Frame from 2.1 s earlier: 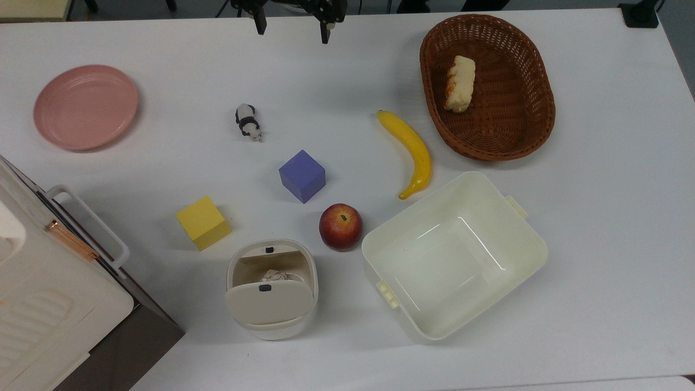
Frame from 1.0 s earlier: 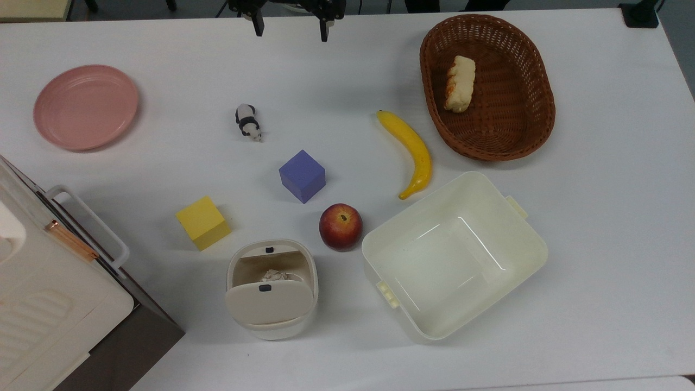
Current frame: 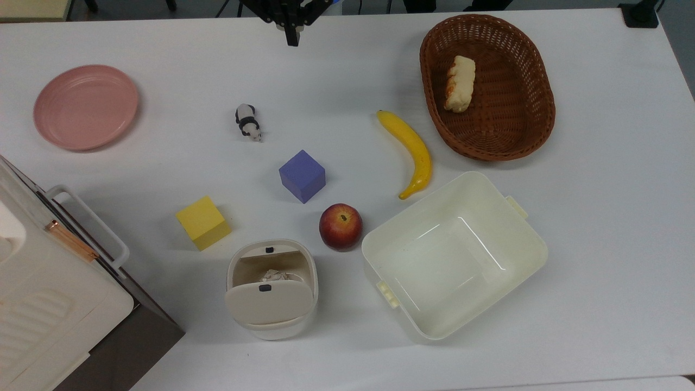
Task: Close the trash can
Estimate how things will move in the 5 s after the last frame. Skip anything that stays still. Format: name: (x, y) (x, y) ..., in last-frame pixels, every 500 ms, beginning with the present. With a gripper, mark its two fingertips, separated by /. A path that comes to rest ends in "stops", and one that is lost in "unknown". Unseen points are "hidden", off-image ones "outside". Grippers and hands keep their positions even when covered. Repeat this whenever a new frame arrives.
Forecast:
gripper: (294, 43)/(295, 44) (278, 96)/(280, 96) (235, 200)/(237, 200) (233, 234)/(236, 235) (256, 266)/(260, 266) (264, 284)/(267, 284) (262, 292)/(266, 292) (262, 297)/(266, 297) (256, 298)/(259, 299) stops

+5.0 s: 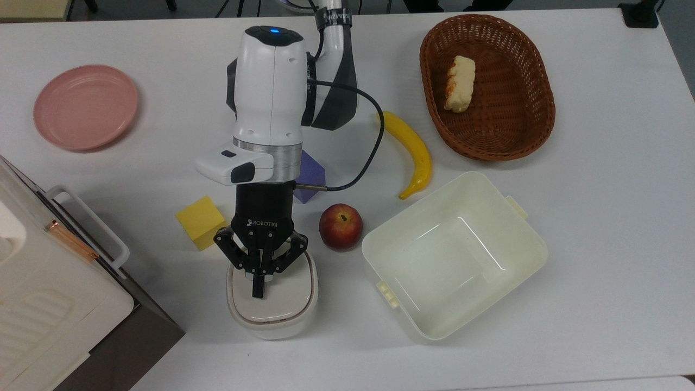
small white trash can with hinged lid: (273, 290) (273, 290) (273, 290) (274, 288) (276, 285) (281, 277) (282, 277) (285, 276) stops
gripper: (257, 296)/(259, 296) (258, 296)/(260, 296) (259, 295)/(260, 296) (260, 295)/(261, 295) (263, 290)/(263, 290) (269, 281)/(269, 281) (269, 281)/(270, 281) (275, 280)/(276, 281) (280, 279)/(281, 279) (283, 277)/(283, 277) (268, 263)/(269, 263)

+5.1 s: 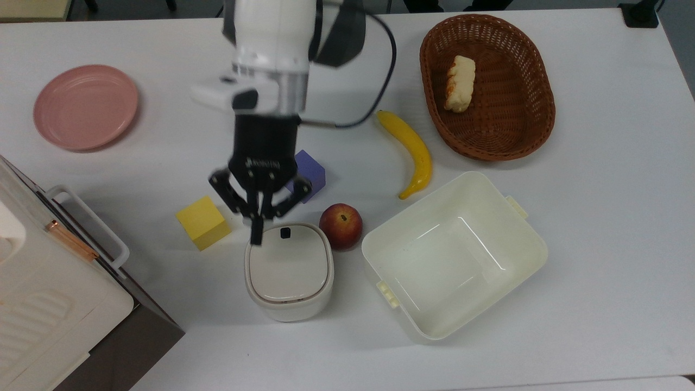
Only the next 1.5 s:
gripper: (257, 246)/(258, 246) (269, 96)/(270, 96) (251, 24)/(292, 33) (245, 16)/(307, 28)

